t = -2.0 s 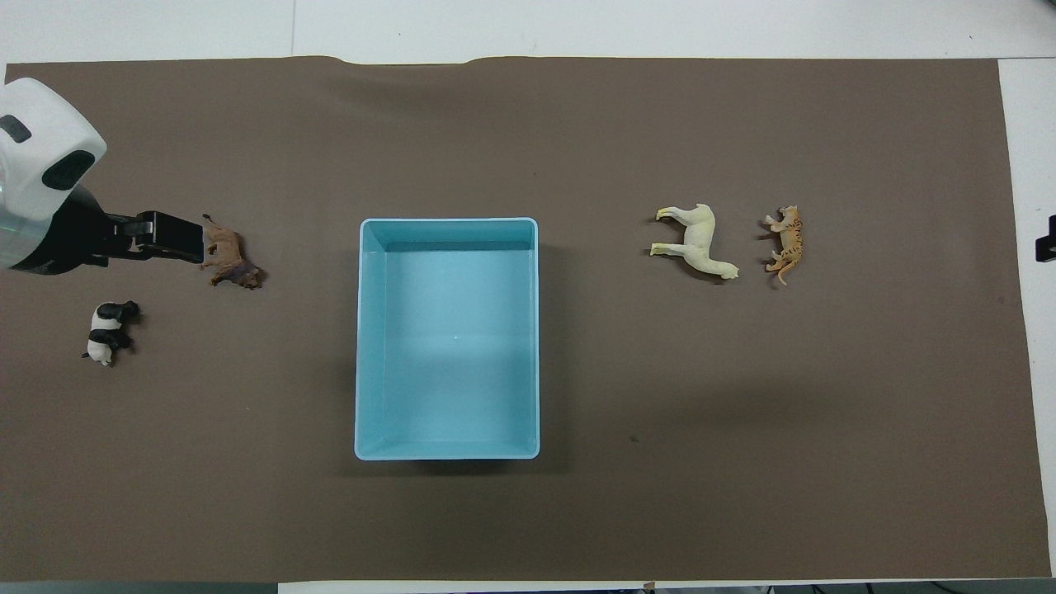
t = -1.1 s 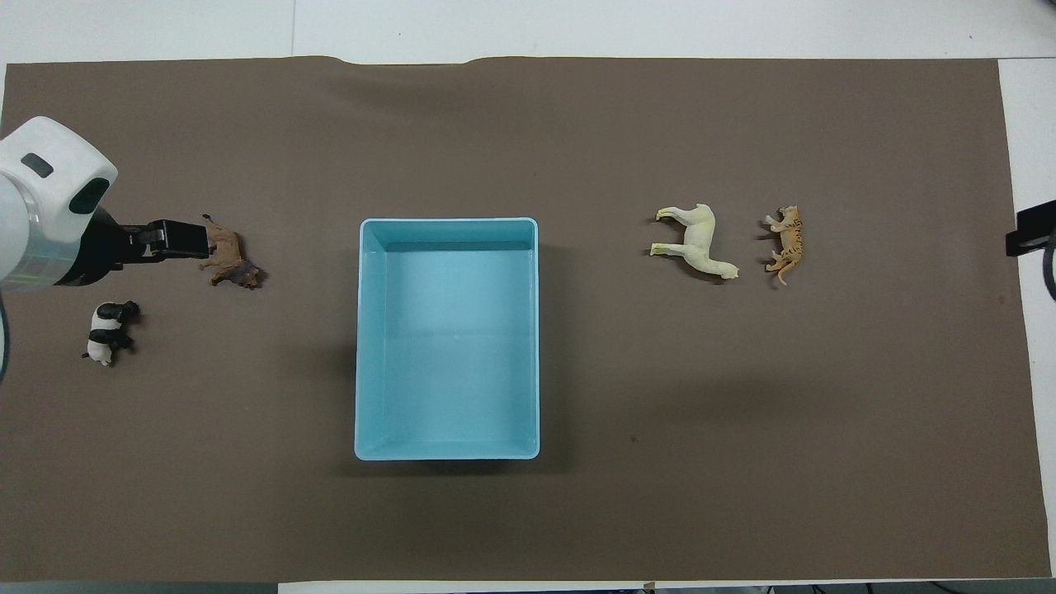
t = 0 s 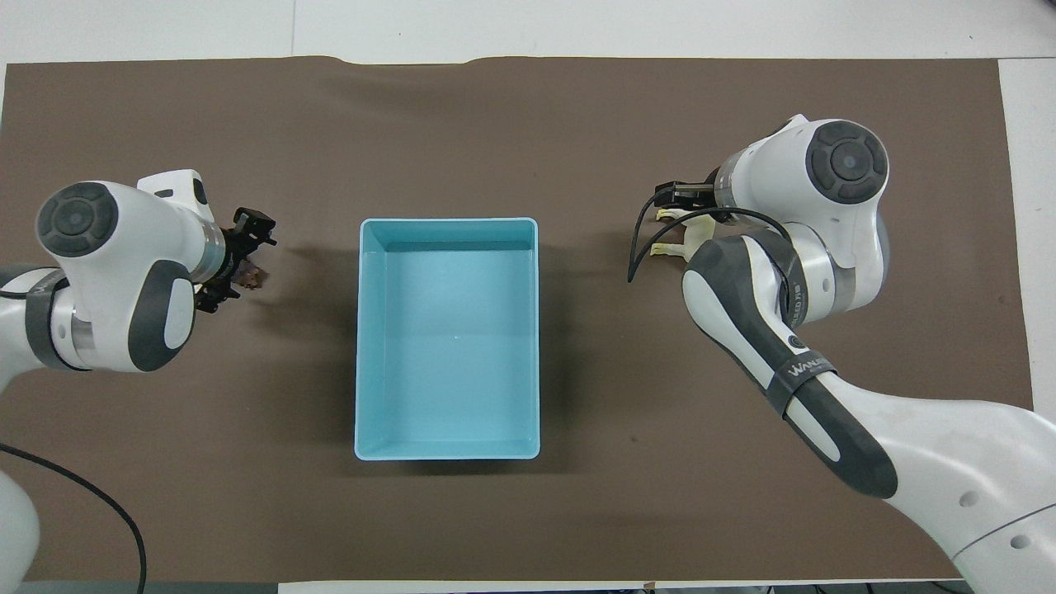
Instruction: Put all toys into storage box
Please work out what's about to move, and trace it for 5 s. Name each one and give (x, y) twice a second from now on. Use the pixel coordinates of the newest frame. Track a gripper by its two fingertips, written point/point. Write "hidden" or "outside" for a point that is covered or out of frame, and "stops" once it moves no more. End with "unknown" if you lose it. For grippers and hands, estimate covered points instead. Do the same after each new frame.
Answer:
brown toy lion: (231, 257) (231, 257) (229, 262) (284, 251) (368, 277) (462, 338) hidden hidden hidden (475, 358) (475, 358)
cream toy horse: (696, 241) (696, 241) (698, 238) (715, 206) (739, 179) (742, 175) hidden hidden hidden (485, 279) (485, 279)
robot's left gripper: (272, 241)/(240, 290) (248, 241)/(220, 292) (242, 251)/(228, 276) (256, 212)/(241, 238) (425, 293)/(396, 322) (344, 266)/(285, 308) (344, 266)/(285, 308) (302, 264)/(237, 298) (299, 264)/(234, 296) (299, 264)/(234, 296) (284, 266)/(216, 292)
robot's right gripper: (721, 210)/(664, 206) (721, 230)/(666, 230) (708, 237)/(674, 237) (716, 220)/(690, 221) (765, 181)/(734, 181) (749, 182)/(719, 181) (540, 216)/(506, 212) (473, 264)/(445, 261) (509, 259)/(447, 249) (689, 161)/(613, 144) (843, 157)/(775, 141)

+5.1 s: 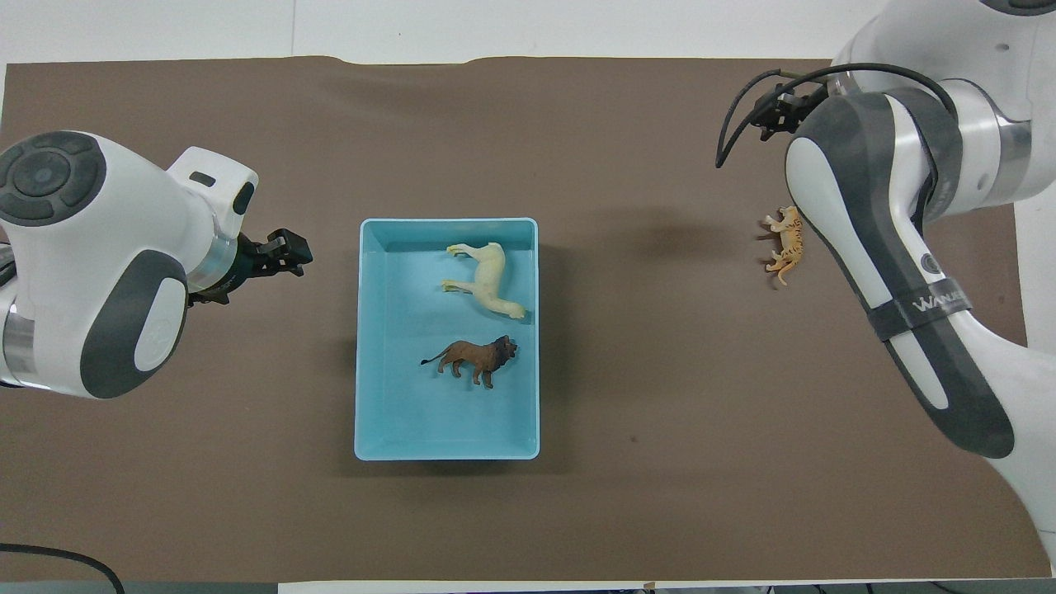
black and white toy panda: hidden (111, 332) (111, 332) (111, 332) (111, 332) (116, 326) (147, 304) (240, 301) (388, 324) (417, 326) (417, 324)
orange toy tiger: (785, 244) (785, 244) (785, 244) (785, 244) (793, 237) (800, 224) (828, 177) (836, 172) (842, 173) hidden hidden
robot's left gripper: (272, 265)/(205, 291) (233, 261)/(165, 286) (93, 275)/(20, 279) (88, 304)/(22, 296) (128, 323)/(67, 314) (126, 321)/(92, 320) (175, 283)/(138, 287) (359, 296)/(324, 312) (392, 296)/(334, 326) (267, 300)/(184, 326) (196, 326)/(108, 330)
robot's right gripper: (841, 165)/(775, 149) (823, 228)/(765, 218) (819, 232)/(763, 223) (810, 230)/(764, 223) (794, 226)/(777, 223) (804, 215)/(786, 212) (833, 174)/(811, 171) (848, 161)/(824, 158) (845, 161)/(821, 158) (720, 169)/(695, 165) (512, 232)/(490, 228)

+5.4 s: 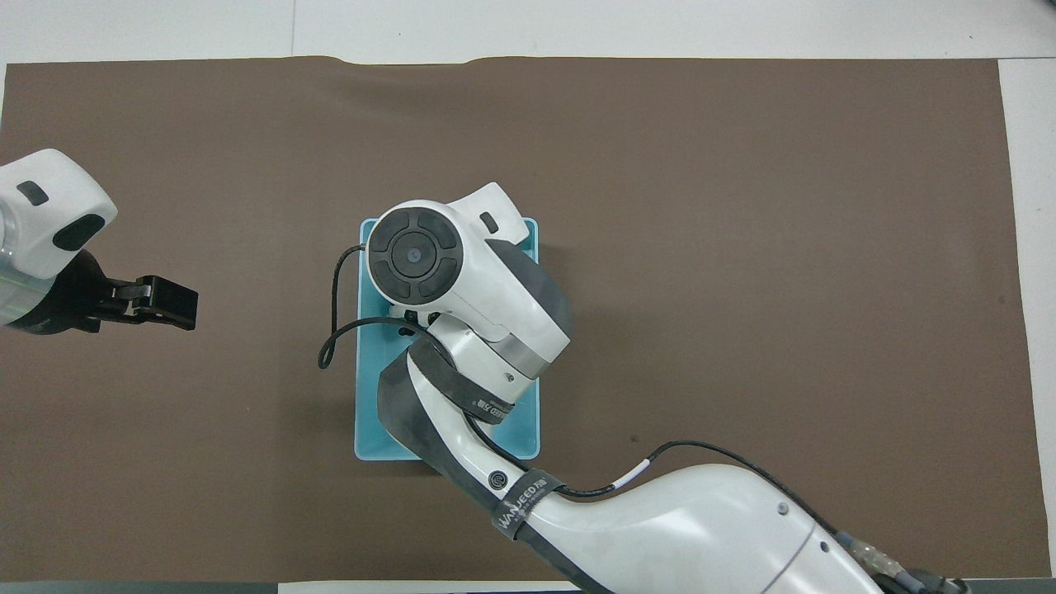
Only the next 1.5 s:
robot's right gripper: (466, 268)/(446, 264) (503, 250)/(442, 225) (739, 145)/(656, 124) (982, 133)/(888, 130)

